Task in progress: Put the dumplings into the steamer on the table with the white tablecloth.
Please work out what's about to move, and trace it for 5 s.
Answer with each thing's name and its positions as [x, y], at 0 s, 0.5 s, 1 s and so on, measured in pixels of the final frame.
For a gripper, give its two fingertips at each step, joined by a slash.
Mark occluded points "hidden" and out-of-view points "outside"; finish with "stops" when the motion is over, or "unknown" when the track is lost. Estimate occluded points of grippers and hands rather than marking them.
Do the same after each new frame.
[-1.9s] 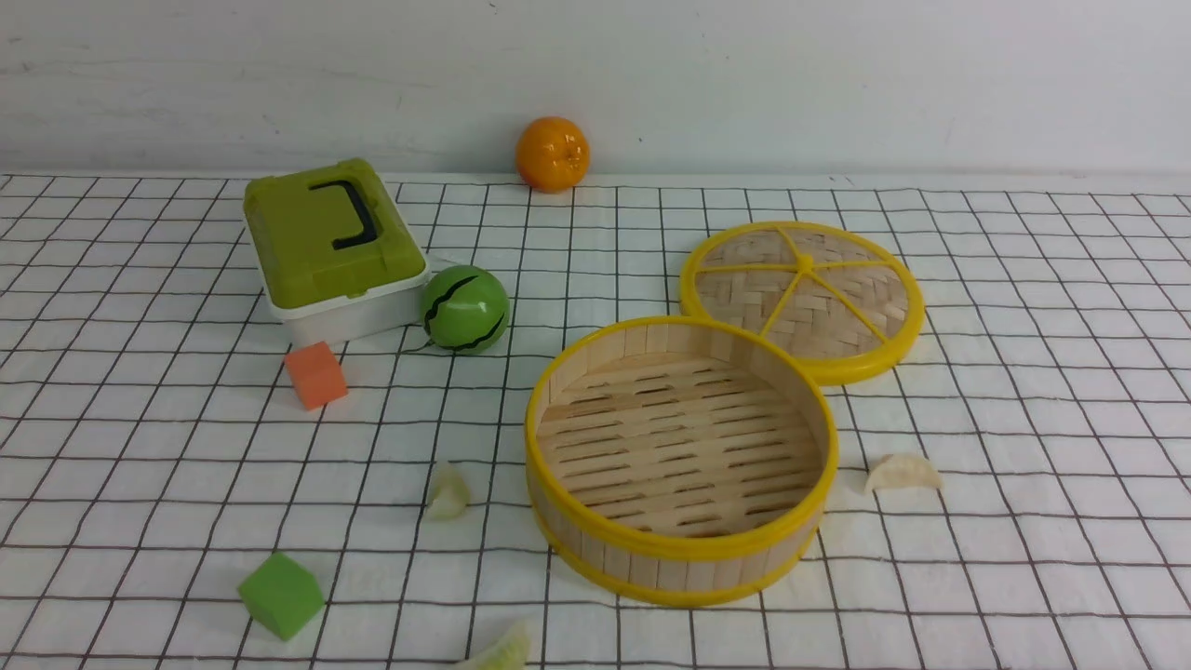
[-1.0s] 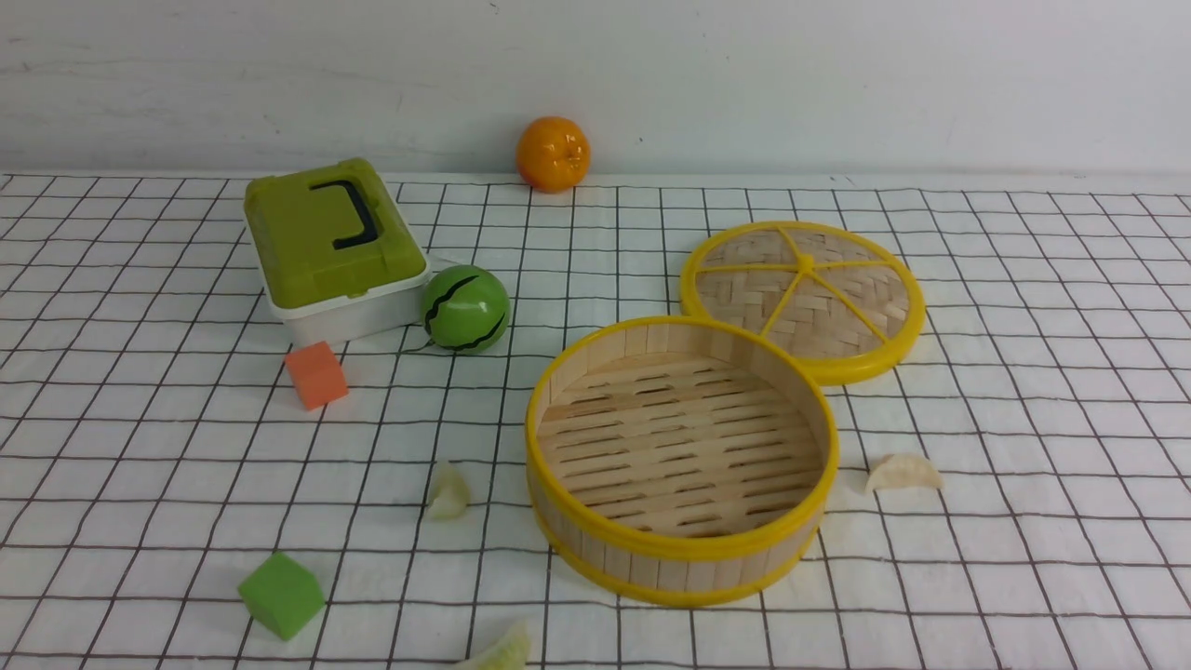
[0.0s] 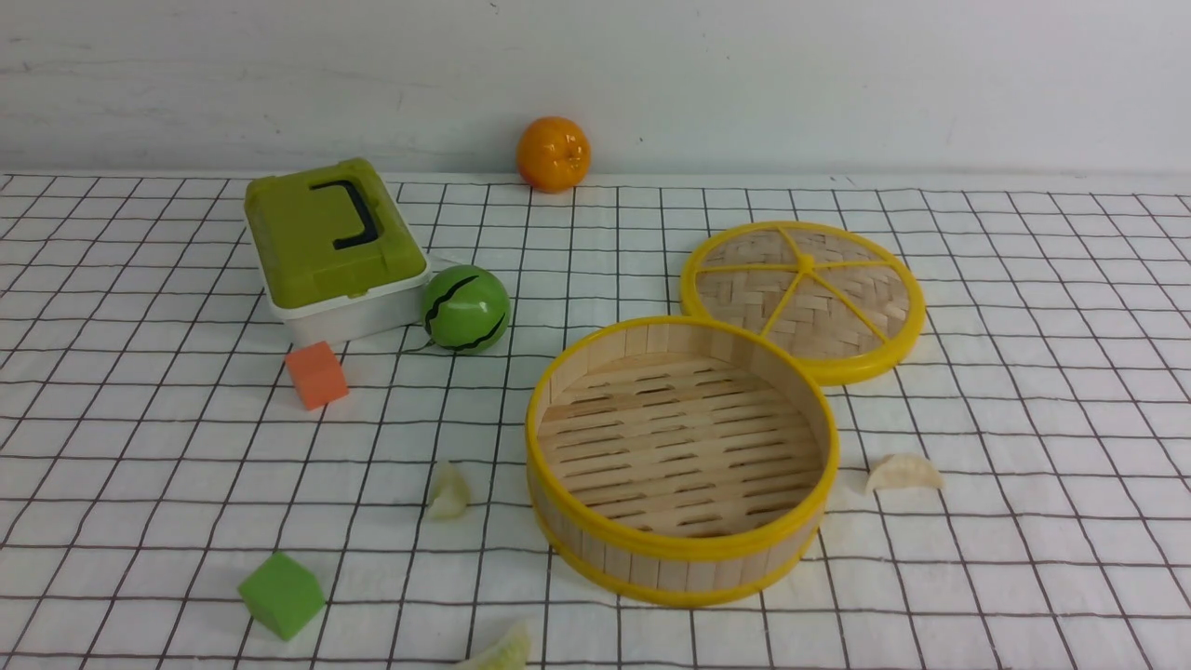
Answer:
pale green dumpling: [447, 491] [447, 491] [447, 491] [447, 491] [447, 491] [447, 491] [447, 491] [447, 491] [447, 491] [444, 497] [471, 384]
robot's left gripper: outside outside outside outside/[56, 643] outside outside outside [243, 498]/[281, 503] [374, 462]/[460, 473] [422, 506]/[477, 512] [430, 453]/[466, 458]
robot's right gripper: outside outside outside outside outside outside [1106, 582]/[1107, 581] [1110, 590]/[1113, 588] [1137, 589]/[1140, 586] [1147, 582]/[1151, 578] [1147, 583]/[1153, 578]

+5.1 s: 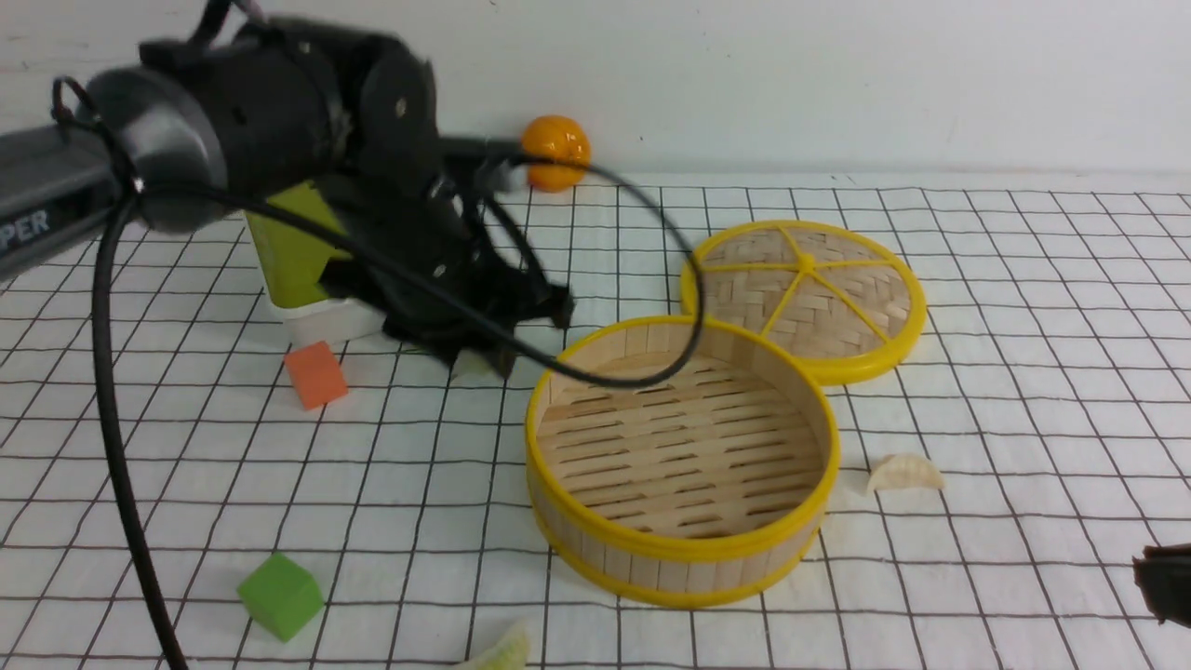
pale green dumpling: [478, 356] [713, 372] hidden [726, 406] stops
pale green dumpling: [497, 651] [497, 651] [497, 651] [497, 651] [497, 651] [495, 642] [491, 627] [506, 589] [599, 465] [637, 426] [642, 421]
robot's left gripper: [468, 370]/[505, 376] [709, 373]/[746, 382] [715, 417]/[748, 426] [669, 347]/[750, 370] [467, 383]/[558, 432] [431, 606]/[505, 665] [472, 646]/outside [513, 552]/[541, 569] [639, 350]/[669, 360] [639, 400]/[667, 406] [635, 409]/[675, 416]
robot's right gripper: [1147, 583]/[1153, 578] outside outside outside outside outside outside outside outside outside outside

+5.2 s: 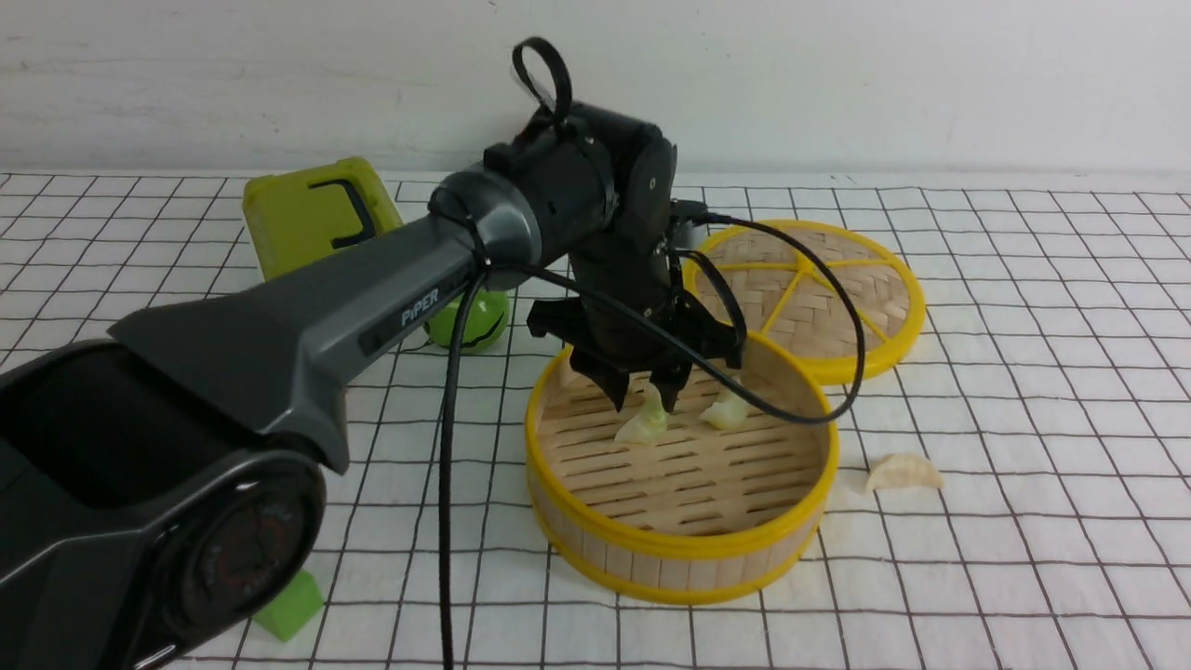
white dumpling: [904, 475] [904, 475] [904, 475] [904, 475] [904, 475] [904, 475] [894, 467] [842, 431] [790, 394] [748, 454] hidden
robot's left gripper: [629, 395]/[673, 402] [608, 165]/[639, 170] [367, 496]/[387, 504] outside outside outside outside outside outside outside outside
robot's right gripper: outside outside outside [1084, 478]/[1084, 478] [1036, 404]/[1036, 403] [943, 466]/[949, 421] [899, 493]/[904, 440] [925, 455]/[926, 431] [822, 370]/[835, 349] [694, 472]/[709, 450] [702, 463]/[736, 432]

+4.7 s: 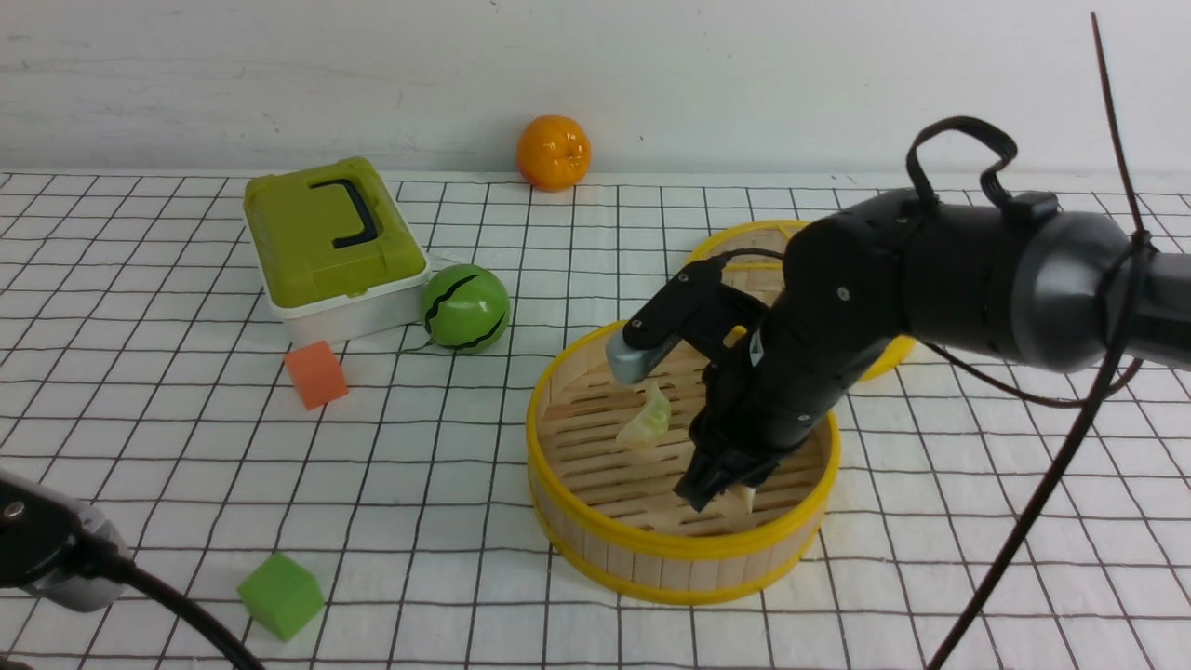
white dumpling: [731, 488] hidden [761, 452] [752, 450] stops
robot's left gripper: outside outside outside outside outside outside outside outside outside outside [109, 581]/[131, 592]
robot's right gripper: [709, 477]/[726, 457] [709, 473]/[751, 434] [857, 380]/[868, 371] [1089, 460]/[1091, 458] outside outside outside outside stops

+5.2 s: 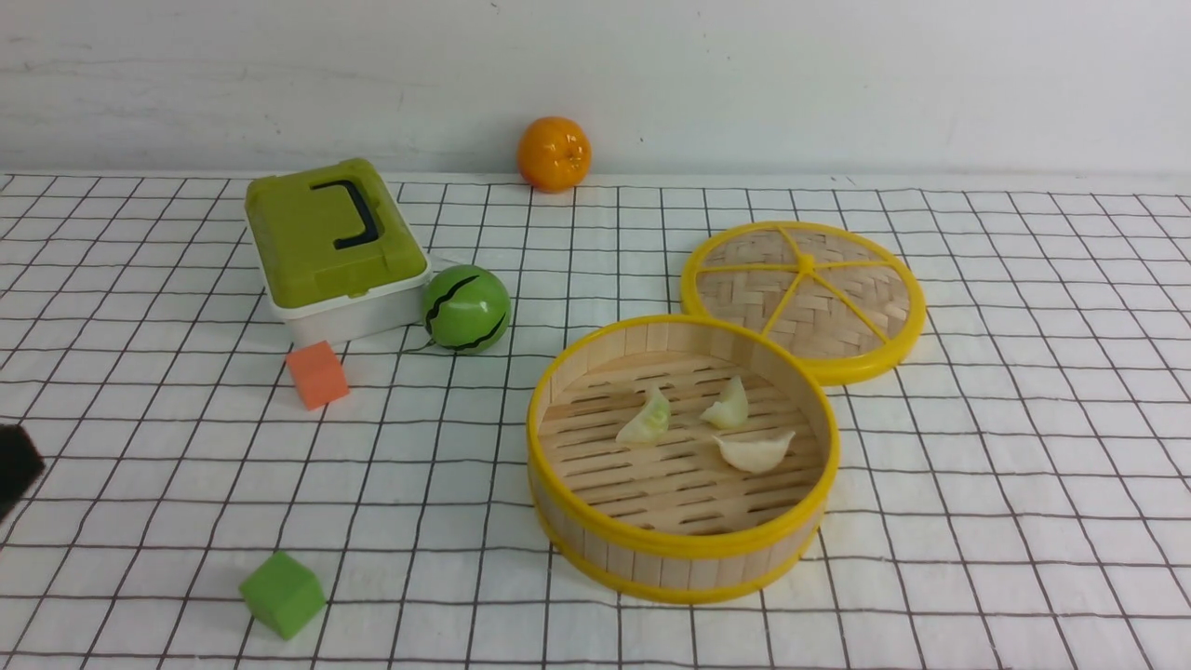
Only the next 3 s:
robot's left gripper: [30, 452]/[30, 452] outside outside stops

